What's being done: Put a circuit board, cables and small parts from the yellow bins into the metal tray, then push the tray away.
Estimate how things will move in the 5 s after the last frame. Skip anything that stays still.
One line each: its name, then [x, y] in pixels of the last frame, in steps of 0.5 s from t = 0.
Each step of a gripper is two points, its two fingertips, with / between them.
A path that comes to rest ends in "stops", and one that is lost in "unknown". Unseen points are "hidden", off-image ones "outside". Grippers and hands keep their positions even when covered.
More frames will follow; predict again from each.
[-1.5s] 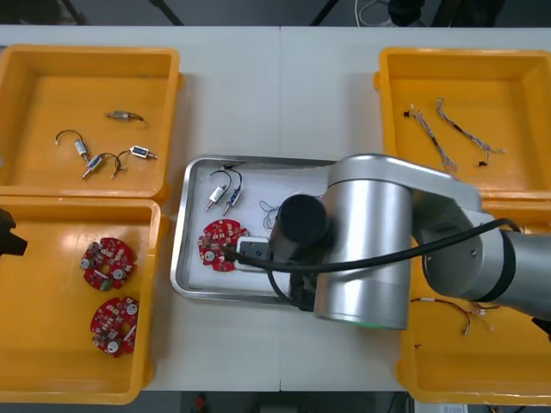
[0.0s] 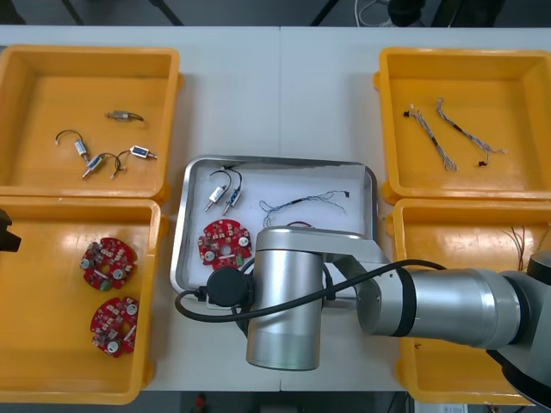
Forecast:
metal tray: [275, 231] [275, 230] [275, 225] [277, 202] [278, 174] [279, 147] [279, 126] [276, 108] [274, 100] stops
robot's right gripper: [276, 313]/[278, 284] [274, 305]/[275, 295] [275, 301]/[276, 292] [275, 271]/[276, 262] [280, 232]/[280, 224] [282, 205]/[282, 198] [281, 183]/[281, 176] [277, 164]/[277, 157] [277, 155]/[278, 148] [283, 159]/[285, 132] [276, 177]/[282, 147]

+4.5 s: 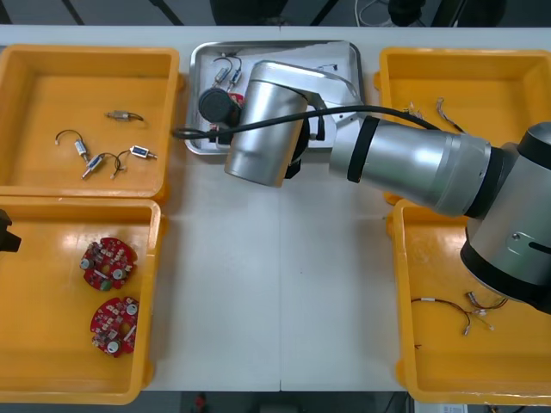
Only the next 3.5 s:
robot's right gripper: [283, 159]/[285, 132] [276, 177]/[282, 147] [304, 186]/[316, 154] [378, 200]/[402, 177] [457, 220]/[489, 209] [523, 252]/outside [525, 256]/outside [515, 251]/[549, 253]

